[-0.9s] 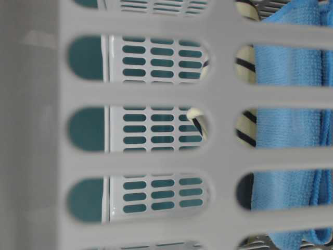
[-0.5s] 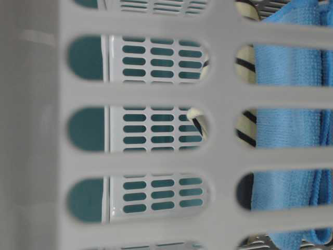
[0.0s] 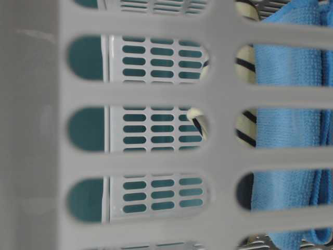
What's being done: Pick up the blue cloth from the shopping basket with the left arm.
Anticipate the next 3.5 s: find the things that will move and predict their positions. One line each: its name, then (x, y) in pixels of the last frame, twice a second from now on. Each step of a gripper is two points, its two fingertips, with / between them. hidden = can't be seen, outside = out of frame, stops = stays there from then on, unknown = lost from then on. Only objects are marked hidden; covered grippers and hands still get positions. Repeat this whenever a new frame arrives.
robot gripper: outside (128, 139)/(94, 142) (235, 107)/(223, 108) (303, 116)/(288, 108) (285, 126)/(280, 112) outside outside outside

